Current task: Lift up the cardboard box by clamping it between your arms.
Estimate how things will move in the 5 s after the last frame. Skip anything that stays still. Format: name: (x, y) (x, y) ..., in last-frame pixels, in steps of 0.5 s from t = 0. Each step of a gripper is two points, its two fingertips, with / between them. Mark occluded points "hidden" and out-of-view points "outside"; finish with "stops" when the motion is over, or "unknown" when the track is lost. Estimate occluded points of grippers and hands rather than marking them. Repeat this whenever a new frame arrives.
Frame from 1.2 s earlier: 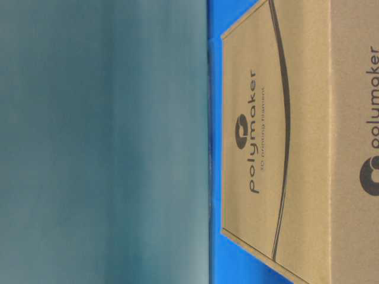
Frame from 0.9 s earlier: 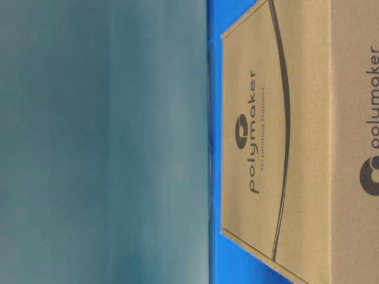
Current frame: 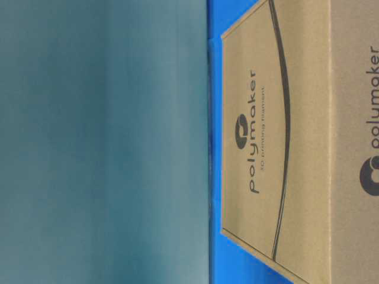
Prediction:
brown Polymaker cardboard box: (308, 140) (308, 140) (308, 140) (308, 140) (300, 141) (261, 140) (196, 139) (113, 138) (38, 137) (40, 135) (102, 133)
left gripper: outside outside (290, 271)/(314, 283) (286, 258)/(312, 277) (278, 257)/(301, 277) (244, 257)/(259, 278) (187, 253)/(192, 274) outside outside outside outside
right gripper: outside outside (284, 4)/(305, 0) (285, 18)/(308, 4) (278, 19)/(298, 5) (244, 19)/(257, 5) (187, 18)/(191, 3) outside outside outside outside

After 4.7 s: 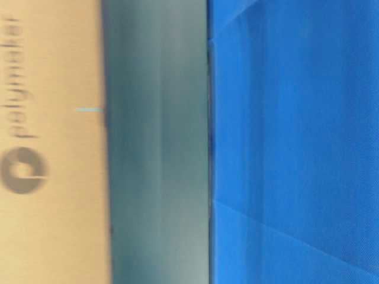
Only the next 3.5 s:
brown Polymaker cardboard box: (53, 134) (130, 133) (206, 133) (283, 133) (304, 135) stops
left gripper: outside outside outside (258, 244)/(286, 269) (277, 246)/(308, 271) (284, 264)/(311, 281) outside outside
right gripper: outside outside outside (249, 14)/(270, 1) (278, 13)/(299, 1) (280, 3)/(301, 0) outside outside

